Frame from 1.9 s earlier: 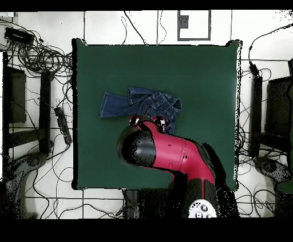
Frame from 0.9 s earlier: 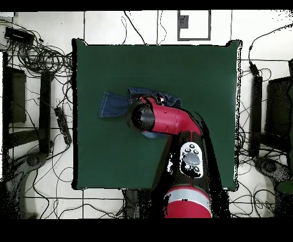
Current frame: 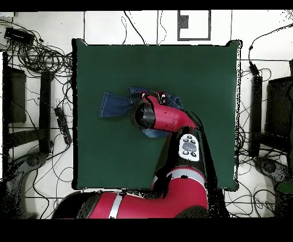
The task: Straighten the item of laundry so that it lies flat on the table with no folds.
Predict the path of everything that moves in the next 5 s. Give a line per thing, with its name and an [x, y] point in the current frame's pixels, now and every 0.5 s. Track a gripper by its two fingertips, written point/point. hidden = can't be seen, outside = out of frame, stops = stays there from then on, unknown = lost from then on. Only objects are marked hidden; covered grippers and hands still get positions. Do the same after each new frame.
gripper: [154, 91]/[163, 92] [153, 90]/[162, 90] [158, 89]/[158, 89] [156, 89]/[156, 89] [148, 85]/[150, 85] [138, 85]/[148, 85] [147, 106]/[157, 107] [156, 120]/[165, 121] [155, 118]/[163, 118] [158, 118]/[158, 118] [158, 118]/[158, 118]

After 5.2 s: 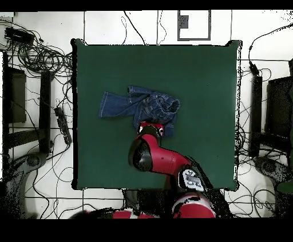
blue denim jeans: [144, 111] [138, 115] [131, 118] [129, 121] [121, 136] [117, 143] [118, 142] [119, 146] [126, 167] [133, 176] [155, 178]
gripper: [155, 120]/[155, 120] [137, 131]/[137, 131] [126, 135]/[126, 135] [122, 138]/[122, 138] [117, 166]/[117, 166] [119, 177]/[119, 177] [122, 173]/[122, 173] [125, 179]/[125, 179] [128, 195]/[128, 195] [137, 210]/[137, 210] [156, 205]/[156, 205]

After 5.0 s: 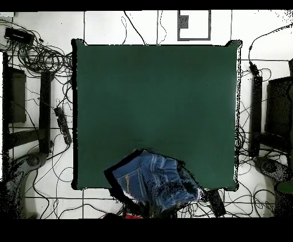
blue denim jeans: [155, 181] [158, 148] [156, 126] [154, 107] [146, 108] [142, 110] stops
gripper: [156, 205]/[156, 205] [165, 167]/[165, 167] [157, 138]/[157, 138] [164, 113]/[164, 113] [150, 111]/[156, 112] [145, 110]/[157, 113] [141, 105]/[152, 106] [139, 99]/[149, 100] [147, 97]/[157, 99] [158, 101]/[167, 102] [163, 104]/[171, 105]

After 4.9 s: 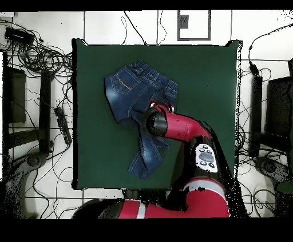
blue denim jeans: [142, 110] [142, 109] [142, 109] [144, 107] [144, 106] [146, 103] [152, 94] [157, 89] stops
gripper: [162, 103]/[170, 105] [164, 100]/[172, 102] [164, 100]/[172, 102] [170, 95]/[170, 95] [171, 93]/[171, 93] [176, 86]/[176, 86] [185, 69]/[185, 69] [188, 57]/[188, 57] [187, 54]/[187, 54] stops

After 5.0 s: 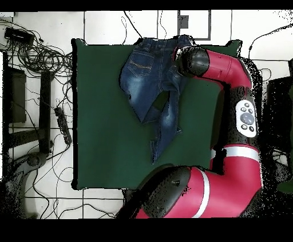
blue denim jeans: [157, 87] [157, 87] [156, 86] [154, 84] [155, 86] [154, 94] [144, 103] [140, 108] [136, 113] [131, 120] [128, 128]
gripper: [187, 54]/[187, 54] [186, 55]/[186, 55] [184, 53]/[184, 53] [168, 46]/[168, 46] [164, 52]/[164, 52] [156, 71]/[156, 71] [131, 89]/[131, 89] [116, 105]/[116, 105] [111, 113]/[111, 113] [100, 134]/[100, 134] [92, 152]/[92, 152]

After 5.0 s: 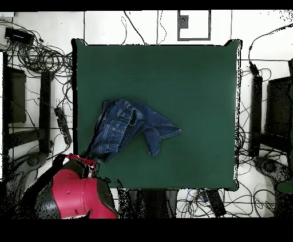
blue denim jeans: [128, 128] [127, 130] [125, 132] [119, 142] [121, 143] stops
gripper: [92, 152]/[92, 152] [90, 155]/[90, 155] [86, 161]/[86, 161] [80, 175]/[80, 175] [85, 177]/[92, 182] [84, 180]/[93, 185] [93, 167]/[101, 173] [113, 136]/[120, 144] [126, 121]/[133, 129] [135, 123]/[142, 129] [140, 122]/[147, 128]

